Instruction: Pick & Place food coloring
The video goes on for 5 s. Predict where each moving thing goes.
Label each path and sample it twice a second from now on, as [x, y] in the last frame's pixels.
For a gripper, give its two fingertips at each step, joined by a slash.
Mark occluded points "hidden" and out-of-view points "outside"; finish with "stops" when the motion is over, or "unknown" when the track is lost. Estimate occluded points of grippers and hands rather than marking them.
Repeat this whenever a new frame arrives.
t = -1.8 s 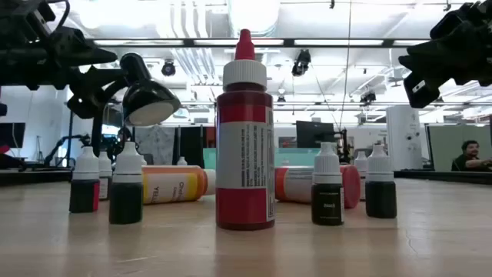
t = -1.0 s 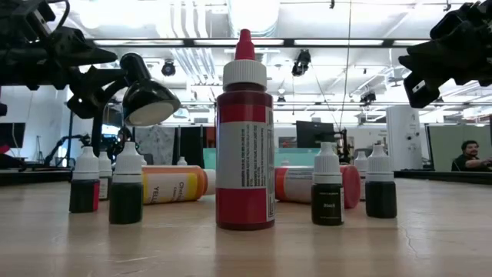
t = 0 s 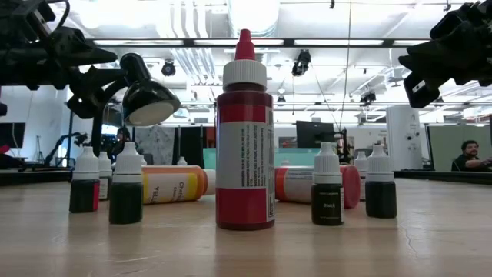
robot's right gripper: [407, 54]/[400, 61] [407, 54]/[400, 61] [407, 54]/[400, 61] [394, 57]/[391, 66] [375, 46]/[373, 54] [361, 63]/[360, 70] [361, 85]/[363, 91] [345, 42]/[345, 53] [353, 96]/[358, 103] [331, 125]/[344, 134] [321, 158]/[335, 161]

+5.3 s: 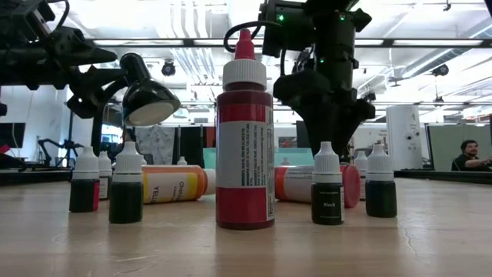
robot's right gripper: [318, 160]/[332, 161] [317, 161]/[330, 162] [317, 167]/[330, 168] [318, 171]/[328, 172] [316, 173]/[324, 173] [318, 172]/[325, 172] [321, 158]/[325, 158] [307, 108]/[310, 108] [306, 145]/[309, 144] [310, 169]/[312, 168] [309, 165]/[315, 164]

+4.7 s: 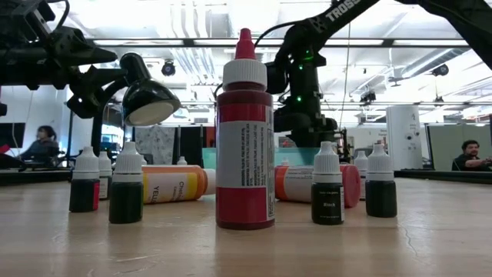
robot's right gripper: [309, 169]/[314, 167] [305, 143]/[312, 143] [306, 112]/[313, 116] [374, 102]/[355, 107] [388, 119]/[359, 125] [373, 125]/[349, 128] [380, 143]/[355, 144] [381, 170]/[355, 168] [375, 170]/[354, 168] [367, 185]/[354, 183] [374, 182]/[360, 180]

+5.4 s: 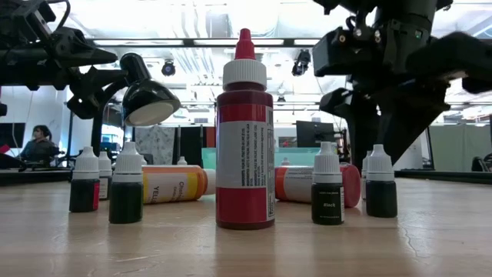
robot's right gripper: [379, 173]/[359, 171] [376, 173]/[360, 171] [369, 161]/[364, 161] [302, 82]/[303, 83] [290, 145]/[292, 145] [304, 165]/[305, 165] [308, 166]/[310, 166] [304, 131]/[306, 132] [327, 101]/[319, 109] [352, 116]/[335, 124] [293, 136]/[289, 134]

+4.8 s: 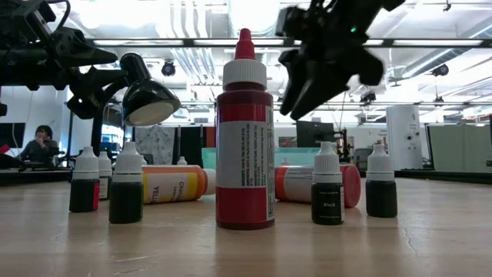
small white-capped dropper bottle: [285, 174] [284, 174] [284, 174] [283, 174] hidden hidden hidden [272, 122] [281, 130] hidden hidden
robot's right gripper: [292, 121]/[283, 116] [285, 155]/[290, 154] [290, 166]/[296, 165] [289, 170]/[286, 165] [286, 169]/[283, 164] [288, 178]/[285, 173] [288, 176]/[286, 173] [281, 152]/[281, 152] [269, 111]/[272, 111] [293, 154]/[295, 154] [295, 172]/[298, 171]

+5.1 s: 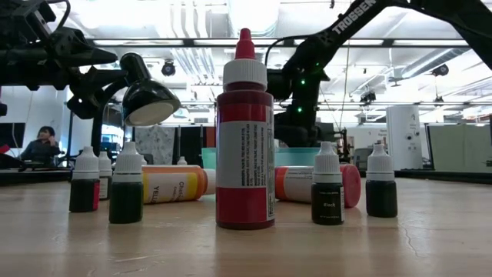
robot's right gripper: [295, 170]/[298, 169] [300, 168]/[304, 166] [294, 130]/[299, 129] [274, 109]/[265, 108] [300, 108]/[288, 112] [357, 86]/[330, 95] [433, 124]/[360, 133] [436, 165]/[365, 167] [424, 195]/[365, 192] [401, 186]/[360, 184] [373, 166]/[352, 168]

